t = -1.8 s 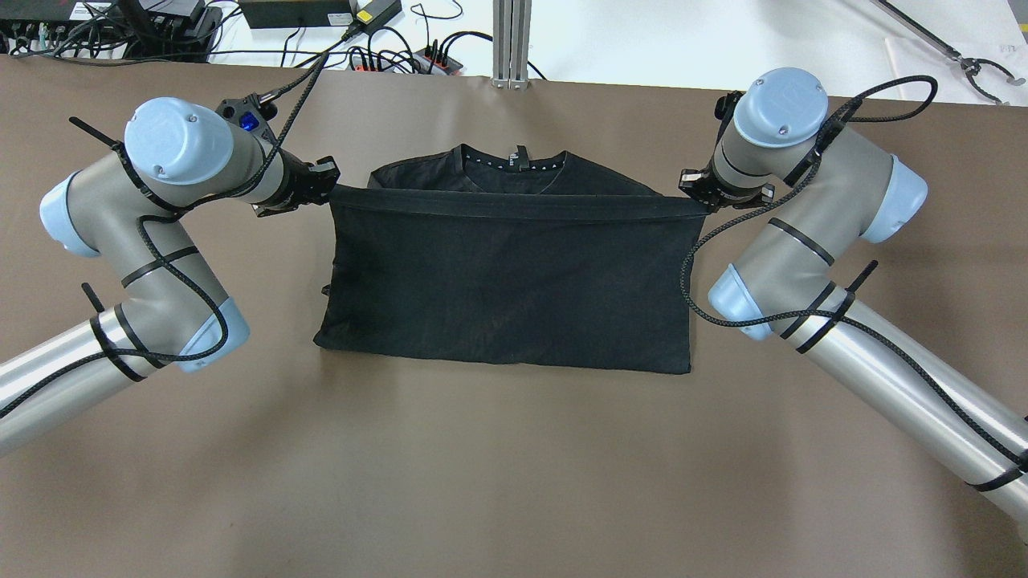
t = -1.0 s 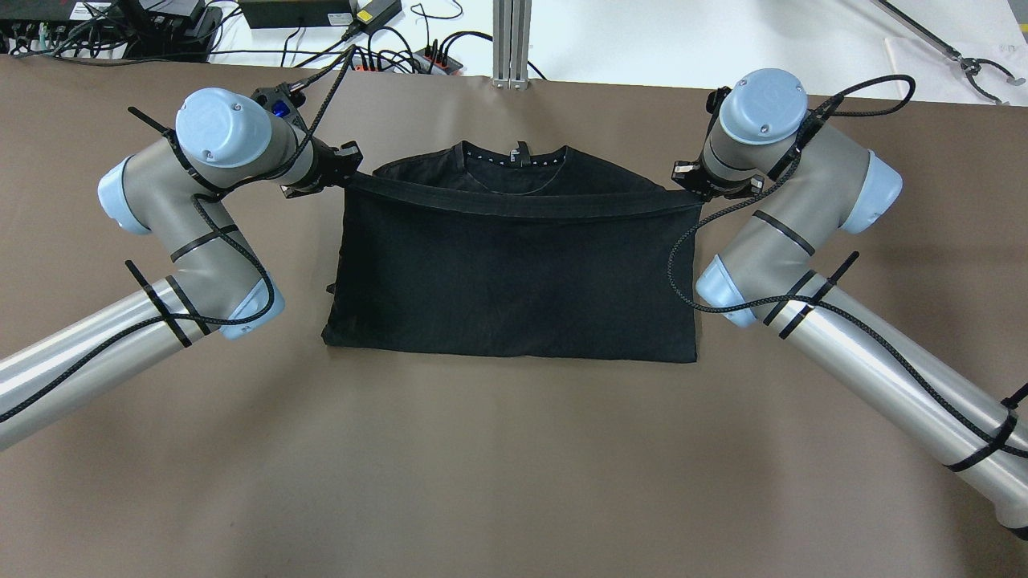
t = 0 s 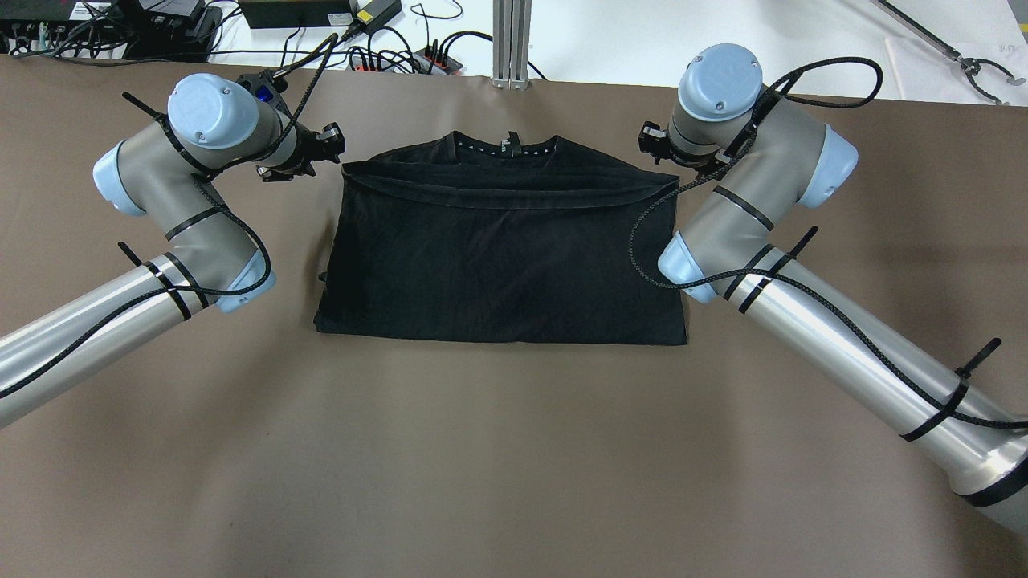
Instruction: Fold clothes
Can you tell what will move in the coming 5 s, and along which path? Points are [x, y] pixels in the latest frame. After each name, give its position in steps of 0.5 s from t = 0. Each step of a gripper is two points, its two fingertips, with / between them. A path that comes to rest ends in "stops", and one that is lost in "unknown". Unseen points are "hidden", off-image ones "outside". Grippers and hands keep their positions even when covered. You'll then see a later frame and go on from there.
black T-shirt: [503, 246] [503, 246] [503, 246] [503, 246] [503, 246] [503, 246] [503, 246] [500, 248] [515, 278] [534, 326] [547, 387]
robot's left gripper: [315, 169]/[337, 158] [318, 166]/[341, 153] [319, 162]/[342, 149] [321, 160]/[345, 146] [327, 155]/[351, 141] [330, 151]/[354, 137] [331, 150]/[356, 135] [332, 151]/[357, 136] [334, 149]/[359, 134] stops
robot's right gripper: [661, 161]/[698, 175] [667, 199]/[705, 214] [668, 282]/[705, 296] [674, 309]/[707, 323] [669, 318]/[701, 332] [673, 325]/[700, 338] [674, 332]/[691, 340] [674, 341]/[675, 342] [686, 385]/[687, 386] [683, 466]/[684, 466] outside

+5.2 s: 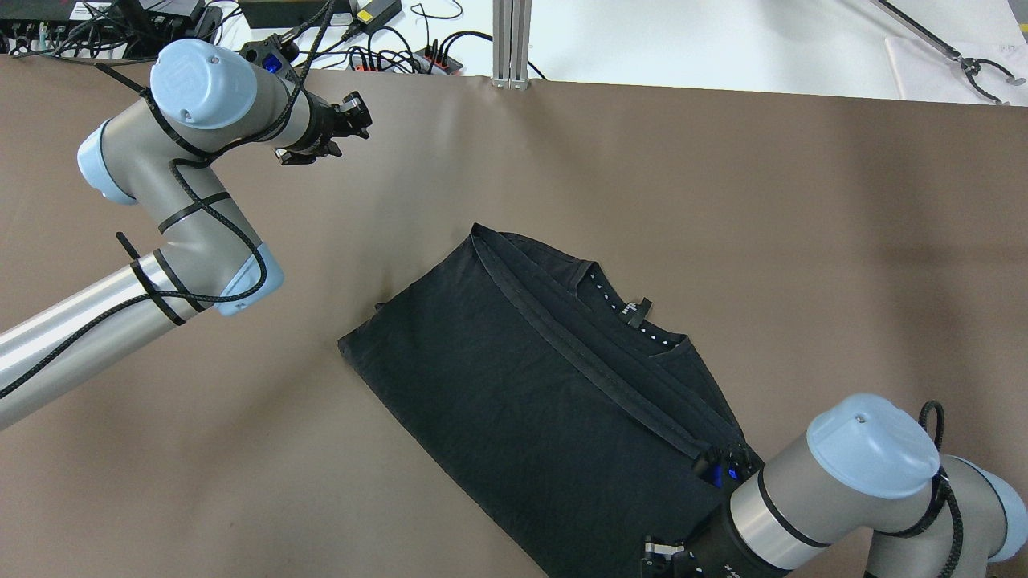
black T-shirt: [549, 406] [549, 406] [549, 406] [549, 406] [549, 406] [549, 406] [549, 406] [544, 401] [537, 394] [523, 365] [508, 333]
robot's left gripper: [341, 149]/[366, 133] [332, 186]/[359, 168] [325, 300]/[353, 281] [331, 354]/[359, 336] [332, 360]/[360, 342] [332, 361]/[359, 344] [335, 358]/[355, 346] [341, 346]/[341, 346] [331, 328]/[331, 328] [349, 236]/[349, 236] [406, 140]/[406, 140]
robot's right gripper: outside outside [616, 528]/[679, 563] [613, 486]/[673, 522] [610, 480]/[669, 516] [610, 480]/[669, 516] [612, 478]/[671, 514] [612, 478]/[671, 514] [615, 465]/[673, 501] [617, 448]/[673, 483] [620, 428]/[675, 463]

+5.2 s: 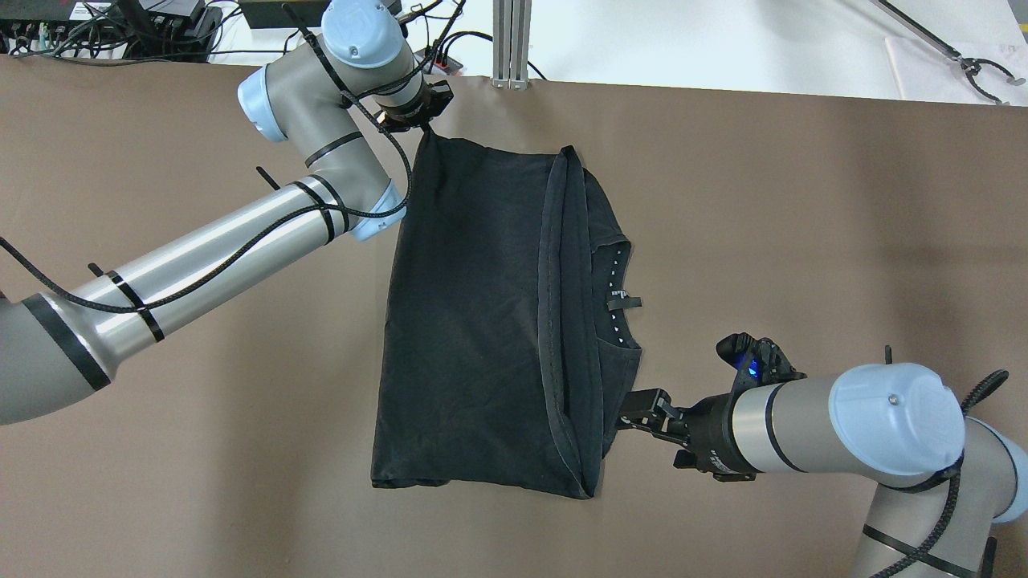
black T-shirt: [501, 318] [498, 313] [498, 315] [498, 315] [498, 315] [498, 315] [498, 315] [499, 315] [512, 335] [525, 355] [525, 355]
robot's left gripper: [428, 126]/[428, 126] [432, 118]/[434, 117] [406, 126]/[436, 113] [374, 139]/[419, 120] [355, 147]/[399, 127] [352, 145]/[397, 126] [352, 145]/[396, 126] [357, 144]/[401, 122] [362, 141]/[406, 118] stops
robot's right gripper: [623, 424]/[677, 459] [620, 406]/[673, 440] [582, 418]/[641, 438] [545, 434]/[606, 425] [535, 452]/[577, 433] [549, 453]/[576, 439] [561, 449]/[568, 445] [575, 448]/[576, 447] [617, 477]/[617, 477] [633, 506]/[638, 504] [614, 483]/[655, 467]

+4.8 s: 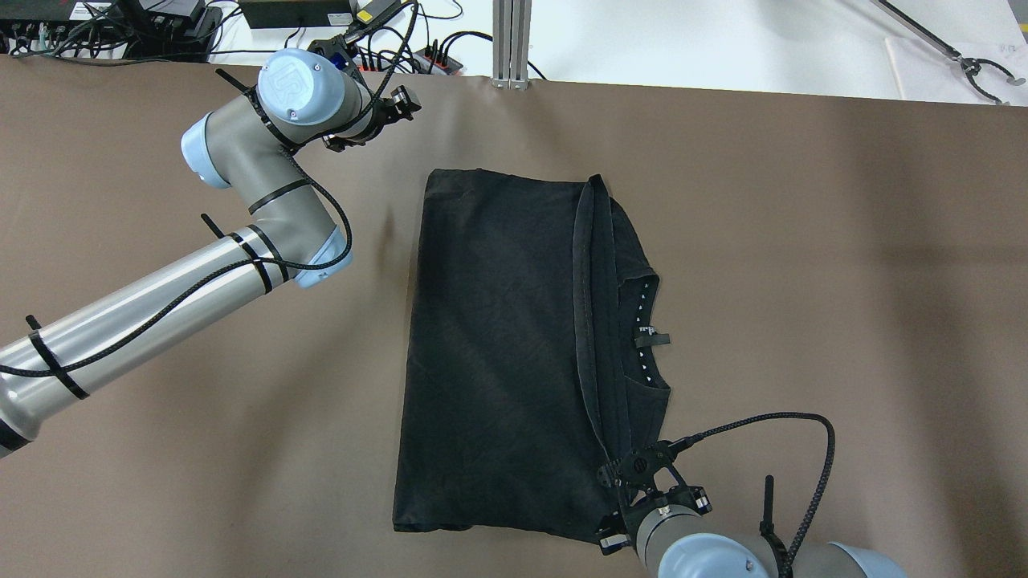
robot's right gripper: [632, 508]/[650, 500] [591, 447]/[647, 426] [596, 424]/[650, 403] [592, 416]/[645, 395] [615, 387]/[666, 365] [635, 374]/[685, 354] [619, 327]/[671, 307] [580, 299]/[631, 282] [594, 271]/[642, 256] [642, 249]/[689, 231] [624, 240]/[675, 234]

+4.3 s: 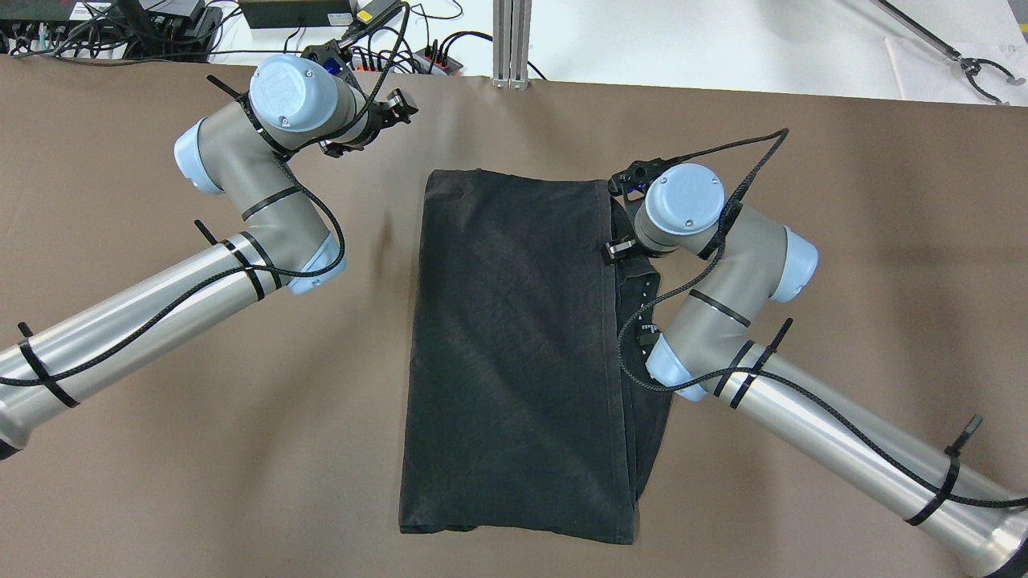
robot's right gripper: [623, 257]/[670, 239] [641, 246]/[688, 229] [582, 270]/[634, 285] [574, 358]/[618, 398] [591, 427]/[626, 470] [606, 449]/[639, 490] [602, 477]/[636, 518] [600, 489]/[631, 526] [603, 493]/[630, 525] [609, 500]/[620, 514] [609, 503]/[610, 504]

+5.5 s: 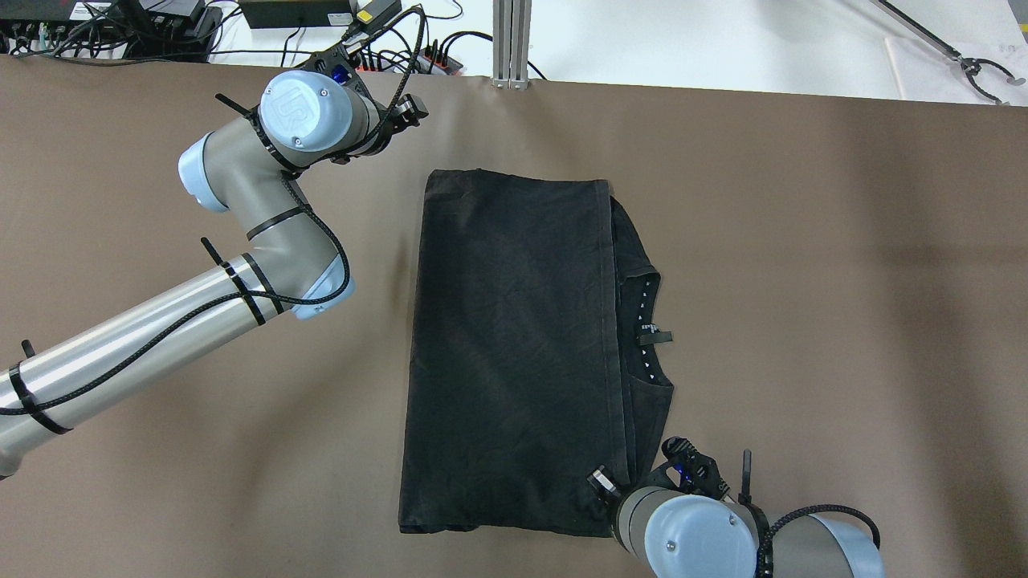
robot's left gripper: [370, 147]/[415, 121] [374, 151]/[418, 124] [375, 152]/[420, 125] [379, 155]/[423, 128] [389, 200]/[433, 168] [364, 384]/[408, 346] [365, 522]/[402, 492] [380, 546]/[403, 526] [394, 542]/[412, 526] [405, 520]/[406, 520] [410, 515]/[410, 515]
robot's right gripper: [616, 505]/[618, 507] [614, 491]/[639, 519] [621, 498]/[630, 508] [618, 496]/[620, 498] [616, 499]/[617, 501] [619, 501]/[620, 503] stops

